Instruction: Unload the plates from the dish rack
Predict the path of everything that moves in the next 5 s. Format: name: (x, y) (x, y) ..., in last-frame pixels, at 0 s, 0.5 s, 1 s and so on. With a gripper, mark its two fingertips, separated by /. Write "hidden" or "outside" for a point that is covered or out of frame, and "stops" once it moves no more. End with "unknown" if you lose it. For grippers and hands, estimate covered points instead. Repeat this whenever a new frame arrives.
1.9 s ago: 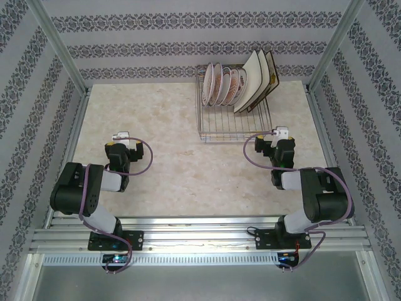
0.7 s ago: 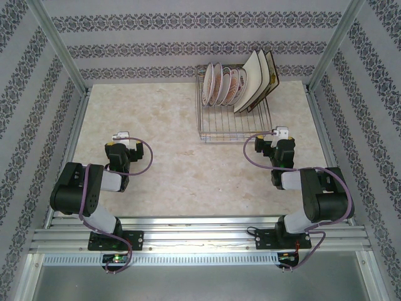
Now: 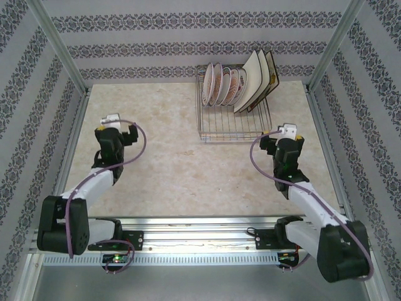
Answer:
white plate with orange sunburst: (208, 84) (208, 84) (208, 84) (208, 84) (208, 84) (208, 84) (208, 84) (208, 84) (205, 75) (200, 71) (197, 94)
robot's left gripper: (106, 127)/(130, 124) (109, 117)/(133, 114) (121, 133)/(143, 130) (123, 133)/(144, 130) (123, 133)/(145, 130) (124, 134)/(146, 130) (122, 133)/(144, 130) (118, 133)/(141, 130) stops
robot's right gripper: (268, 132)/(292, 136) (267, 113)/(291, 117) (223, 92)/(246, 91) (203, 88)/(223, 87) (200, 84)/(217, 84) (201, 86)/(212, 86) (206, 85)/(210, 85) (212, 85)/(212, 85) (214, 81)/(214, 81) (213, 64)/(214, 64) (220, 89)/(220, 89)

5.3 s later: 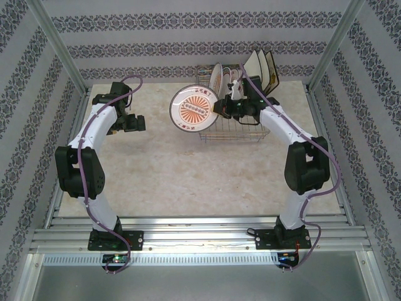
white plate with orange sunburst: (194, 108) (191, 110) (183, 107) (177, 107) (176, 107) (175, 113) (175, 112) (171, 111) (150, 108) (119, 105) (118, 106)
robot's left gripper: (117, 132)/(139, 129) (121, 127)/(143, 125) (145, 114)/(161, 110) (156, 111)/(164, 108) (159, 109)/(160, 109) (159, 115)/(159, 114) (158, 115)/(159, 114) (155, 114)/(155, 114) (132, 106)/(132, 106) (107, 114)/(108, 113) (108, 115)/(108, 114)
robot's right gripper: (213, 110)/(213, 110) (209, 113)/(209, 114) (200, 110)/(201, 110) (195, 108)/(195, 109) (194, 109)/(194, 110) (190, 108)/(202, 116) (201, 113)/(219, 117) (231, 113)/(254, 113) (244, 112)/(267, 112) stops

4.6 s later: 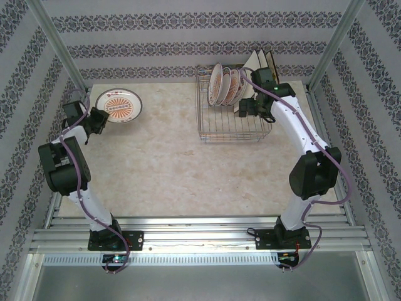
robot's left gripper: (107, 116)/(108, 115) (108, 116)/(108, 115) (107, 116)/(108, 114) (101, 124)/(107, 115) (89, 131)/(110, 120) (103, 140)/(127, 135) (112, 133)/(136, 131) (118, 127)/(141, 126) (121, 126)/(144, 125) stops
robot's right gripper: (246, 112)/(269, 113) (245, 113)/(268, 113) (242, 110)/(266, 110) (238, 111)/(261, 110) (238, 110)/(263, 108) (221, 99)/(245, 97) (211, 86)/(232, 85) (211, 89)/(224, 89) (213, 84)/(221, 84) (219, 84)/(221, 84) (220, 83)/(221, 83)

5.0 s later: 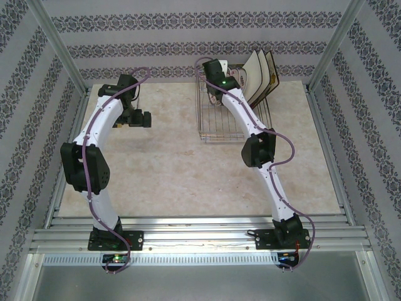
white plate with orange sunburst: (214, 85) (214, 69) (210, 73) (201, 88) (195, 97) (191, 103) (188, 108) (187, 110) (180, 109) (158, 104) (136, 102)
robot's left gripper: (122, 126)/(145, 126) (124, 122)/(147, 123) (127, 115)/(149, 115) (128, 116)/(150, 117) (136, 125)/(158, 123) (158, 116)/(171, 108) (166, 112)/(172, 108) (168, 112)/(169, 111) (166, 112)/(166, 112) (140, 107)/(141, 107) (117, 108)/(117, 108)
robot's right gripper: (220, 83)/(221, 83) (227, 70)/(228, 70) (226, 68)/(227, 68) (215, 96)/(216, 97) (215, 98)/(215, 99) (213, 110)/(213, 111) (203, 112)/(204, 112) (202, 113)/(202, 114) (198, 104)/(208, 113) (221, 91)/(243, 94) (235, 109)/(257, 106)

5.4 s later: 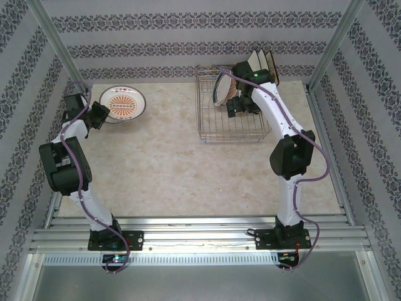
white plate with orange sunburst: (122, 103) (115, 108) stops
robot's left gripper: (107, 111)/(108, 111) (102, 116)/(102, 115) (102, 115)/(102, 114) (100, 118)/(102, 113) (95, 121)/(100, 114) (99, 119)/(118, 110) (112, 126)/(136, 122) (127, 128)/(149, 127) (132, 126)/(154, 126) stops
robot's right gripper: (235, 114)/(258, 111) (235, 113)/(258, 109) (235, 113)/(257, 109) (234, 112)/(257, 109) (234, 115)/(256, 112) (233, 114)/(255, 111) (230, 102)/(253, 99) (214, 88)/(236, 86) (215, 87)/(235, 86) (214, 86)/(229, 86) (220, 84)/(224, 84)

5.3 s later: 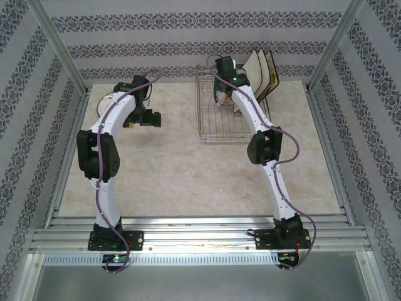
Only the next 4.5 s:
white plate with green rim: (222, 87) (224, 79) (219, 75) (211, 87) (202, 104) (194, 116) (191, 115) (189, 114) (189, 112) (160, 108)
robot's left gripper: (134, 127)/(155, 127) (133, 127)/(155, 127) (131, 126)/(153, 126) (131, 127)/(153, 127) (132, 126)/(154, 126) (153, 123)/(171, 119) (170, 118)/(178, 114) (175, 115)/(175, 115) (175, 112)/(175, 112) (146, 112)/(147, 111)
robot's right gripper: (226, 84)/(226, 84) (229, 79)/(229, 79) (231, 68)/(231, 68) (217, 98)/(217, 98) (210, 116)/(210, 116) (209, 115)/(209, 115) (204, 113)/(205, 113) (202, 114)/(203, 114) (198, 105)/(212, 111) (218, 104)/(239, 105)

